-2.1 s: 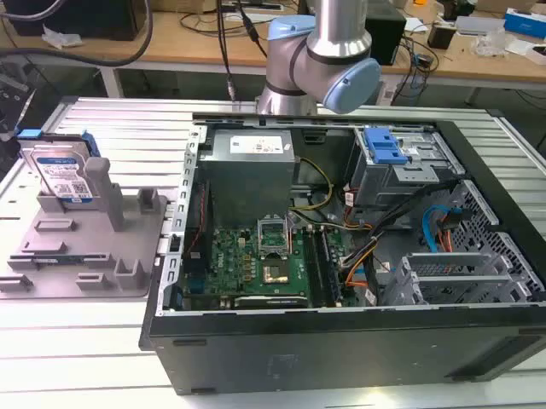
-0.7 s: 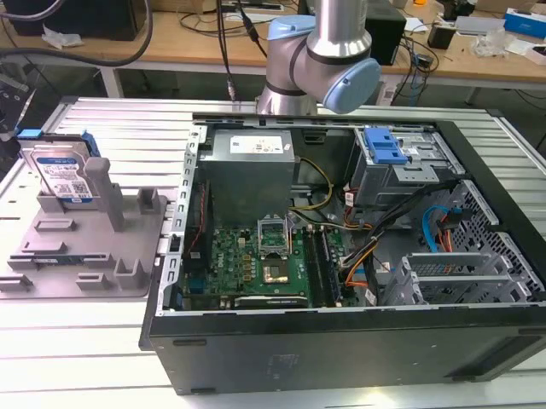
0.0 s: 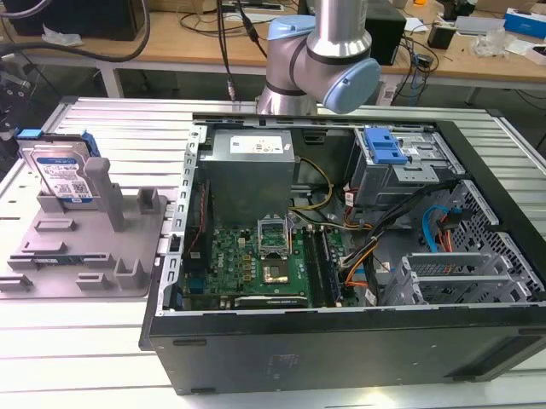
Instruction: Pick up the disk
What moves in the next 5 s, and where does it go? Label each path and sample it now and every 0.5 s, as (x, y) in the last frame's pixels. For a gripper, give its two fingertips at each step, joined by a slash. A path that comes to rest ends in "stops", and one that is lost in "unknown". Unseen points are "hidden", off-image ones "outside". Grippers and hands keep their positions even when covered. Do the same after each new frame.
robot gripper: (6, 158)/(26, 139) (8, 157)/(25, 139) (11, 156)/(24, 138) (14, 155)/(23, 137) (18, 153)/(20, 137) (23, 150)/(17, 138) (27, 147)/(13, 138) (27, 147)/(14, 137) (24, 147)/(16, 134) (22, 147)/(18, 132) (19, 147)/(21, 130)

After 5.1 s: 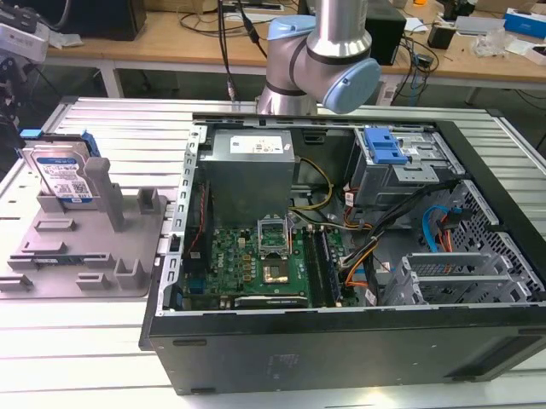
robot gripper: (19, 147)/(21, 130) (17, 147)/(24, 128) (16, 146)/(27, 126) (15, 145)/(29, 124) (11, 138)/(28, 117) (8, 134)/(26, 114) (6, 134)/(24, 113) (7, 135)/(25, 114) (8, 136)/(25, 115) stops

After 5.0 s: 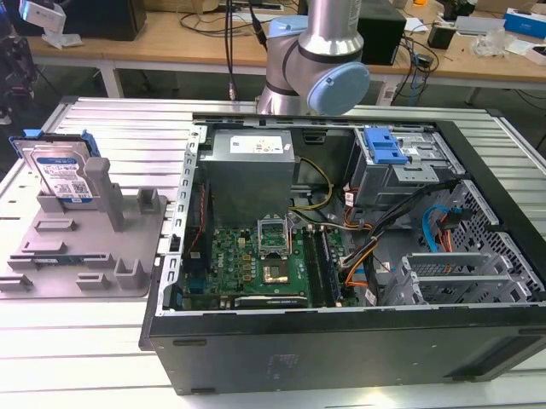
robot gripper: (10, 138)/(27, 117) (14, 141)/(30, 120) (16, 142)/(32, 122) (18, 143)/(33, 124) (21, 145)/(36, 126) (24, 147)/(39, 129) (27, 150)/(41, 132) (29, 152)/(43, 134) (30, 154)/(44, 136) (31, 157)/(45, 139) (32, 158)/(46, 141)

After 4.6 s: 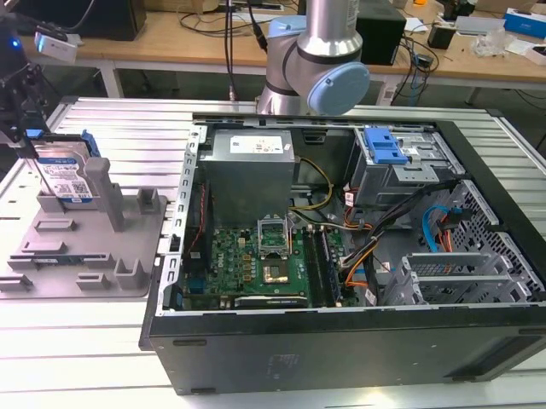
robot gripper: (32, 158)/(45, 140) (33, 159)/(46, 141) (33, 160)/(46, 142) (33, 161)/(46, 143) (34, 161)/(47, 143) (34, 162)/(47, 144) (36, 161)/(44, 148) (36, 161)/(43, 151) (36, 161)/(42, 152) (36, 161)/(42, 152) (34, 156)/(40, 147)

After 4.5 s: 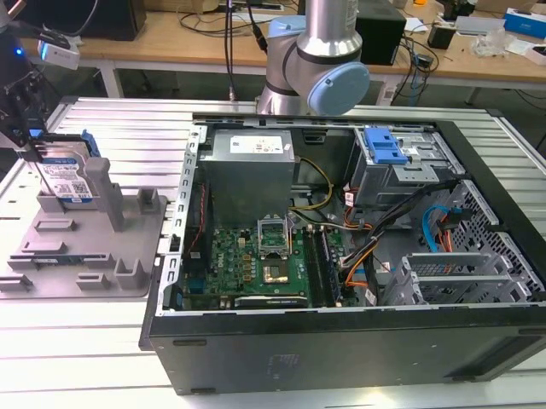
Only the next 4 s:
hard disk in blue caddy: (62, 170) (60, 166) (58, 162) (55, 158) (53, 153) (46, 141) (38, 122) (29, 101) (20, 80)
robot gripper: (36, 161)/(42, 152) (34, 156)/(40, 147) (32, 152)/(38, 142) (29, 147)/(35, 138) (27, 142)/(33, 133) (19, 127)/(25, 119) (7, 105)/(14, 97) (0, 90)/(6, 83) outside

